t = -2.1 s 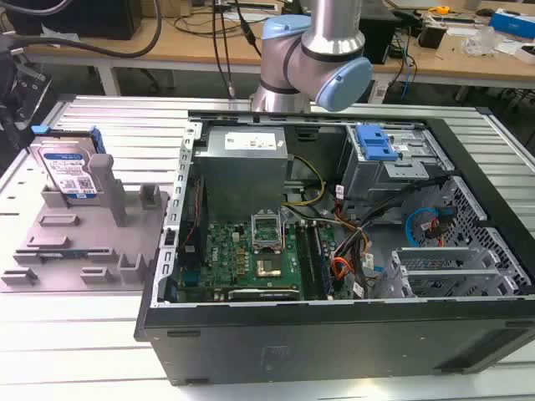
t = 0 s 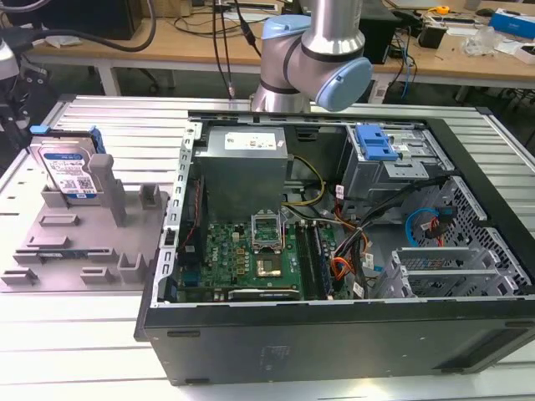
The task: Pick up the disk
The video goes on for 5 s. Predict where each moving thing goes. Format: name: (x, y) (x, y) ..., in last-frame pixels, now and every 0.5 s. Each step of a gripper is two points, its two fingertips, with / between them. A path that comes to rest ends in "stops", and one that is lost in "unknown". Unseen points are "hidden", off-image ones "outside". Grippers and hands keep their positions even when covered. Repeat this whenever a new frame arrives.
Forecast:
robot gripper: (20, 149)/(29, 144) (25, 147)/(29, 141) (29, 145)/(28, 139) (34, 142)/(27, 137) (37, 141)/(27, 135) (38, 139)/(29, 133) (38, 138)/(30, 131) (36, 138)/(30, 129) (32, 138)/(30, 128) stops

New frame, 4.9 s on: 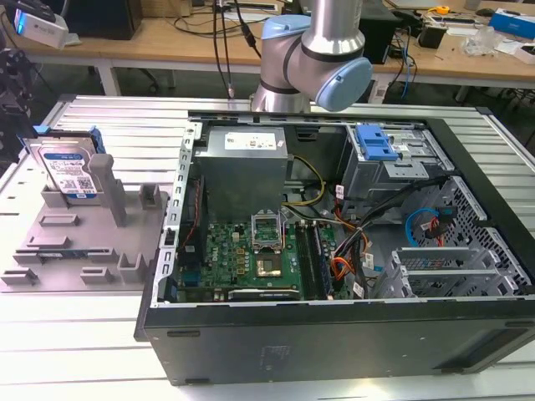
robot gripper: (30, 138)/(31, 127) (30, 138)/(31, 127) (31, 137)/(32, 126) (32, 136)/(35, 125) (31, 138)/(42, 123) (31, 138)/(45, 122) (31, 138)/(45, 121) (32, 137)/(44, 121) (32, 138)/(45, 121) (33, 141)/(46, 124) (35, 144)/(47, 127)

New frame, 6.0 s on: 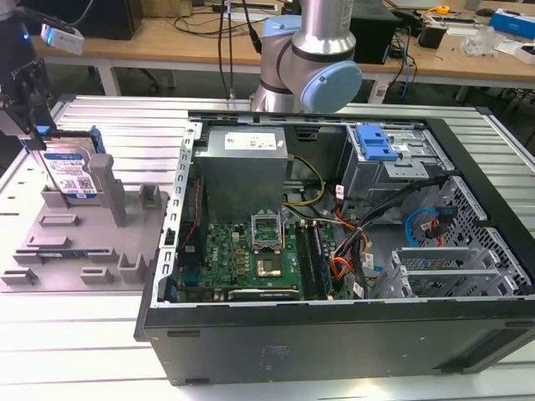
robot gripper: (37, 150)/(48, 133) (38, 151)/(49, 134) (39, 153)/(50, 136) (40, 154)/(50, 137) (40, 155)/(51, 138) (40, 155)/(51, 138) (40, 156)/(51, 139) (41, 157)/(51, 140) stops

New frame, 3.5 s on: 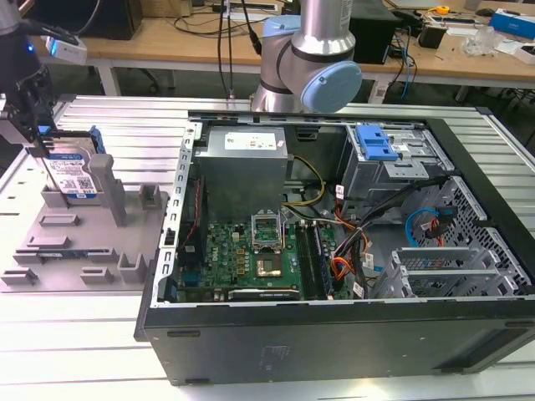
hard disk in blue caddy: (71, 168) (71, 168) (71, 168) (71, 168) (71, 168) (71, 167) (71, 167) (71, 166) (70, 163) (66, 154) (60, 141)
robot gripper: (41, 157)/(51, 140) (42, 157)/(50, 142) (43, 157)/(49, 144) (43, 157)/(49, 144) (43, 157)/(49, 144) (43, 156)/(48, 145) (43, 156)/(48, 145) (43, 155)/(48, 144) (41, 152)/(46, 141) (35, 142)/(40, 131) (27, 127)/(33, 116)

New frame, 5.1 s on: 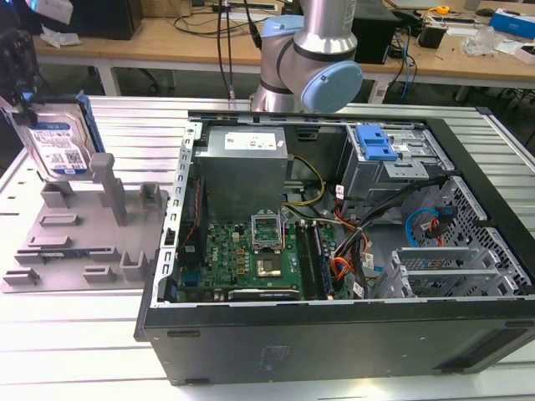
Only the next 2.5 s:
hard disk in blue caddy: (59, 139) (51, 118) (44, 100) (37, 86) (31, 71) (28, 63)
robot gripper: (26, 124)/(32, 114) (13, 100)/(20, 90) (6, 86)/(13, 75) outside outside outside

